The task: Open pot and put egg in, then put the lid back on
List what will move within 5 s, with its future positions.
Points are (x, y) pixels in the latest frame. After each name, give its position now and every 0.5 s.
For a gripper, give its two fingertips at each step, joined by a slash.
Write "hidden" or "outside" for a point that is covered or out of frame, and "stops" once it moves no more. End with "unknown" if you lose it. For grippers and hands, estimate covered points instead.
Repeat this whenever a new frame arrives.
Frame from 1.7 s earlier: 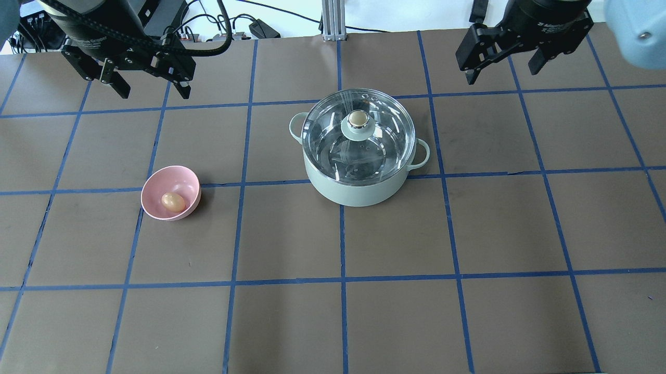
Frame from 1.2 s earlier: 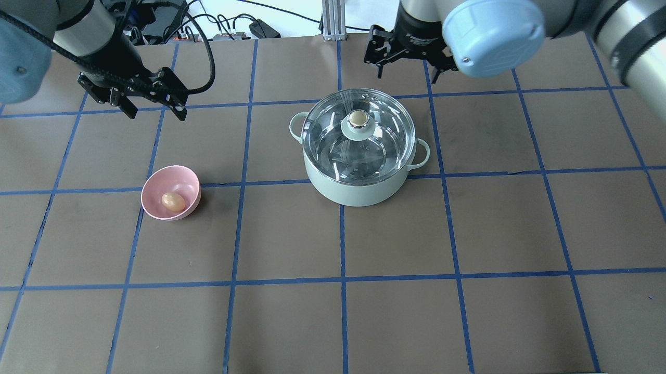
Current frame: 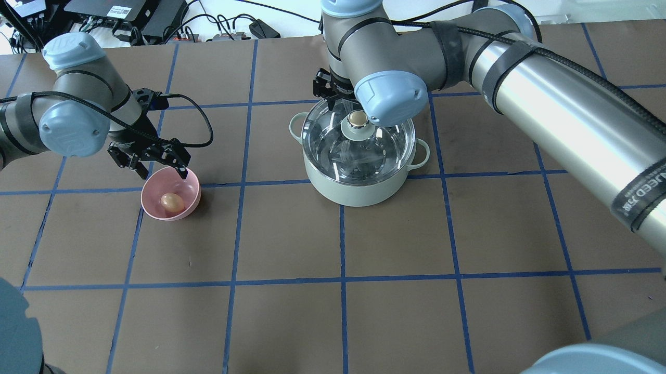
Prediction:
glass pot lid: (359, 136) (359, 136) (370, 127) (454, 115) (538, 103) (572, 108) (574, 110) stops
brown egg: (173, 203) (173, 203) (173, 203) (173, 202) (174, 202) (186, 188) (210, 162) (234, 135) (318, 123) (355, 141) (356, 150)
robot's left gripper: (151, 183)/(187, 182) (155, 192)/(190, 191) (158, 197)/(192, 196) (162, 201)/(193, 200) (164, 204)/(190, 203) (167, 203)/(186, 203) (159, 185)/(179, 184) (208, 134)/(231, 132) (309, 125)/(331, 122) (346, 141)/(367, 138) (347, 151)/(367, 147)
robot's right gripper: (342, 112)/(380, 123) (355, 114)/(376, 120) (379, 93)/(402, 98) (458, 80)/(483, 80) (538, 77)/(562, 72) (569, 84)/(591, 78) stops

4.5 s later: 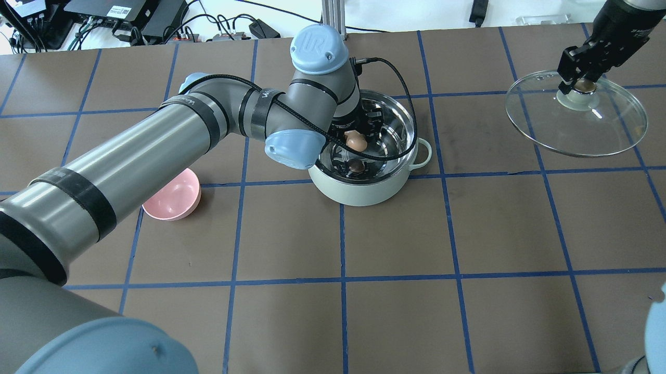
glass pot lid: (576, 113) (576, 113) (576, 113) (576, 113) (576, 113) (552, 106) (472, 105) (415, 109) (362, 126) (358, 135) (359, 135)
robot's left gripper: (345, 141)/(366, 137) (347, 151)/(367, 147) (347, 155)/(366, 152) (346, 152)/(367, 148) (336, 139)/(375, 133) (315, 123)/(361, 116) (255, 130)/(307, 124) (212, 131)/(267, 131) (202, 133)/(258, 132) stops
robot's right gripper: (568, 89)/(590, 82) (568, 88)/(590, 82) (568, 88)/(590, 82) (568, 88)/(590, 82) (569, 88)/(591, 82) (548, 79)/(573, 76) (460, 75)/(486, 75) (389, 77)/(413, 79) (354, 97)/(377, 101) (352, 112)/(374, 116) (354, 108)/(376, 111)

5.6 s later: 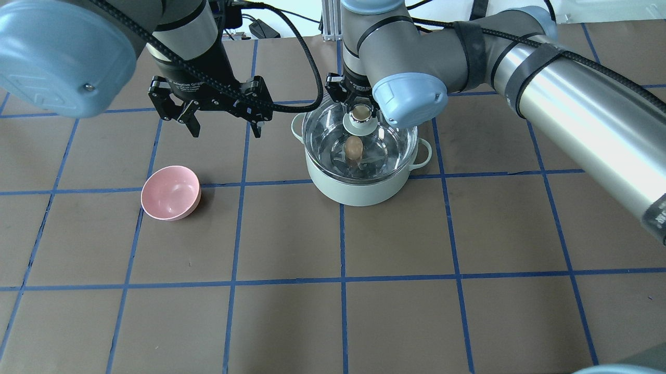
robot's left gripper: (201, 133)/(257, 133) (201, 133)/(257, 132) (202, 132)/(258, 132) (201, 132)/(257, 132) (201, 132)/(257, 132) (195, 121)/(251, 119) (166, 105)/(222, 99) (164, 105)/(219, 101) (163, 106)/(218, 102) stops
robot's right gripper: (355, 110)/(376, 114) (356, 111)/(377, 114) (349, 107)/(385, 112) (398, 93)/(443, 95) (469, 104)/(526, 95) (472, 110)/(529, 100) (471, 109)/(527, 100) (472, 111)/(528, 101) stops

